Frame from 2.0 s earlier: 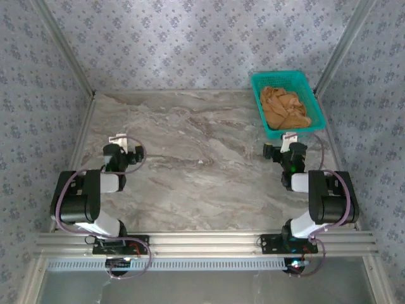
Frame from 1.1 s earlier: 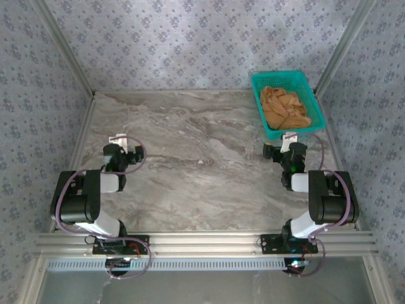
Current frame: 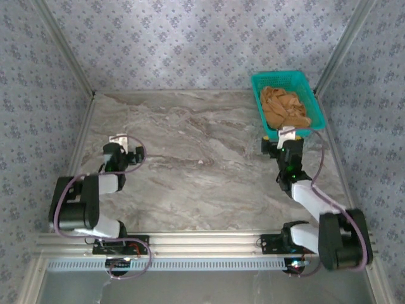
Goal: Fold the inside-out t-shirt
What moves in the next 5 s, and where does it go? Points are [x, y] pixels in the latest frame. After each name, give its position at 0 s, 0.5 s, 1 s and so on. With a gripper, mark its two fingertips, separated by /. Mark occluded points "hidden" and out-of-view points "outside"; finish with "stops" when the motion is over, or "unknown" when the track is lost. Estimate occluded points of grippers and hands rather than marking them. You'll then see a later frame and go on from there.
orange t-shirt: [283, 110] [283, 110] [283, 110] [283, 110] [281, 111] [278, 113] [279, 110] [283, 100] [249, 95] [211, 118] [192, 158]
robot's left gripper: [117, 147]/[139, 146] [120, 144]/[140, 136] [122, 163]/[139, 151] [122, 165]/[138, 152] [123, 166]/[139, 152] [125, 169]/[141, 155] [127, 170]/[143, 157] [146, 152]/[162, 145] [146, 159]/[163, 153] [145, 165]/[162, 160] [155, 173]/[167, 169]
robot's right gripper: [268, 137]/[292, 137] [293, 106]/[312, 121] [275, 96]/[285, 110] [270, 98]/[278, 110] [259, 106]/[263, 121] [269, 117]/[269, 125] [287, 105]/[287, 105] [304, 62]/[304, 63] [286, 16]/[286, 16] [207, 72]/[208, 72] [213, 123]/[229, 125]

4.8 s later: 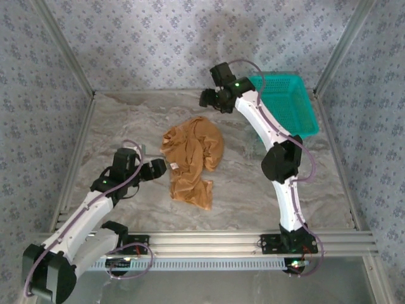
orange t-shirt: [192, 158] [192, 158] [186, 156] [177, 149] [181, 152] [189, 159] [191, 160] [191, 160] [192, 162] [192, 163] [189, 159]
robot's left gripper: [148, 169]/[163, 164] [168, 179]/[176, 177] [172, 168]/[172, 168] [139, 134]/[139, 134] [114, 115]/[114, 115] [128, 127]/[136, 122] [150, 171]/[159, 166] [159, 176]/[166, 172] [160, 153]/[160, 153] [153, 154]/[153, 154] [130, 145]/[130, 145]
robot's right gripper: [204, 103]/[220, 107] [221, 142]/[233, 144] [210, 160]/[220, 162] [218, 140]/[218, 141] [236, 118]/[236, 118] [231, 120]/[240, 123] [223, 153]/[237, 155] [224, 161]/[238, 162] [228, 160]/[239, 162] [219, 141]/[228, 142] [229, 130]/[229, 130]

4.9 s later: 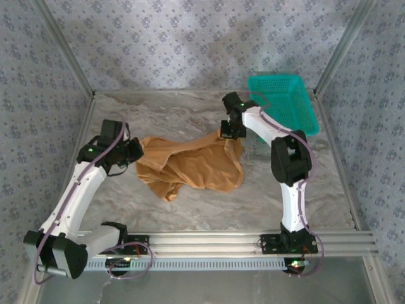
orange t-shirt: [191, 163] [180, 146] [175, 146] [171, 151] [170, 158] [178, 174] [178, 174] [178, 174] [177, 170] stops
robot's left gripper: [139, 152]/[139, 152] [112, 110]/[112, 110] [92, 99]/[92, 99] [35, 79]/[35, 79] [118, 81]/[122, 79] [133, 136]/[148, 128] [136, 182]/[150, 172] [131, 180]/[142, 168] [129, 170]/[137, 159] [121, 171]/[130, 160] [128, 181]/[137, 170]
robot's right gripper: [228, 138]/[228, 138] [244, 102]/[244, 102] [243, 100]/[243, 100] [266, 90]/[266, 90] [231, 95]/[241, 100] [228, 153]/[235, 154] [224, 191]/[231, 191] [224, 191]/[224, 191] [221, 161]/[222, 161] [220, 155]/[233, 155] [225, 180]/[236, 179]

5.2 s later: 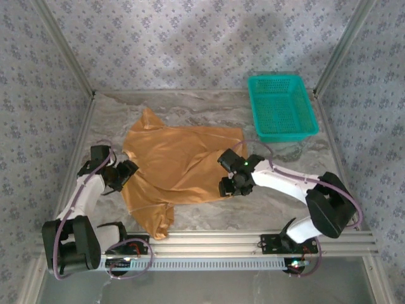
orange t-shirt: [177, 168] [177, 168] [180, 169] [181, 170] [189, 167] [192, 162] [187, 161] [188, 160] [188, 139] [188, 134] [188, 134]
robot's left gripper: [127, 181]/[136, 170] [127, 187]/[136, 176] [126, 183]/[134, 173] [142, 184]/[152, 176] [143, 182]/[152, 172] [153, 138]/[161, 131] [160, 128]/[171, 122] [159, 157]/[170, 152] [155, 135]/[165, 129] [150, 151]/[161, 145] [138, 175]/[150, 168]
robot's right gripper: [225, 193]/[236, 192] [229, 192]/[229, 192] [230, 210]/[238, 210] [201, 137]/[213, 139] [201, 134]/[210, 137] [215, 170]/[224, 172] [218, 152]/[229, 154] [210, 141]/[220, 143] [216, 108]/[223, 112] [208, 131]/[215, 133] [188, 171]/[198, 171]

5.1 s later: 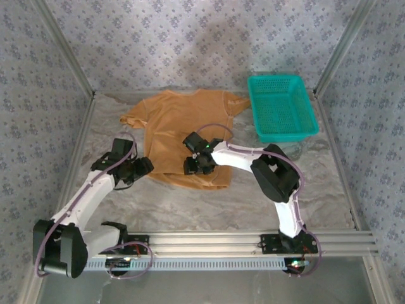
orange t-shirt: [188, 134] [188, 134] [189, 134] [192, 133] [197, 134] [201, 137] [206, 139] [204, 137] [202, 135] [199, 136] [199, 151]
robot's left gripper: [137, 175]/[149, 168] [154, 173]/[166, 167] [169, 161]/[183, 166] [167, 151]/[167, 151] [203, 151]/[203, 151] [206, 142]/[206, 142] [207, 137]/[207, 137] [199, 127]/[199, 127] [191, 128]/[192, 128] [182, 126]/[182, 126] [155, 136]/[155, 136]
robot's right gripper: [189, 171]/[199, 171] [194, 163]/[194, 163] [196, 151]/[196, 151] [210, 142]/[210, 142] [245, 129]/[245, 129] [241, 128]/[248, 131] [213, 167]/[213, 167] [197, 135]/[208, 141] [197, 151]/[213, 157] [201, 153]/[201, 153] [204, 119]/[205, 119]

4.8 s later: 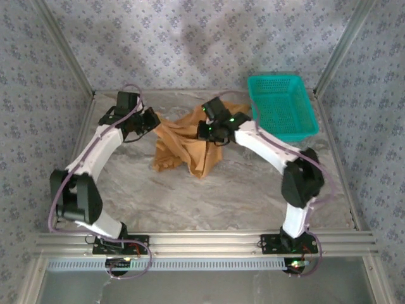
orange t-shirt: [196, 139] [205, 169] [208, 175] [209, 177] [210, 167] [202, 151] [198, 148] [201, 151] [203, 155] [203, 153] [203, 150]
robot's left gripper: [159, 122]/[159, 122] [162, 151]/[168, 147] [191, 148]/[203, 158] [208, 149]/[215, 159] [208, 146]/[208, 146] [151, 98]/[151, 98] [145, 141]/[145, 141] [166, 130]/[166, 130] [164, 127]/[164, 127] stops
robot's right gripper: [201, 136]/[201, 136] [215, 142]/[216, 142] [226, 171]/[226, 171] [228, 178]/[228, 178] [238, 172]/[238, 172] [251, 139]/[251, 139] [261, 164]/[261, 164] [219, 160]/[226, 160] [208, 164]/[214, 163] [211, 150]/[220, 150] [211, 152]/[219, 152]

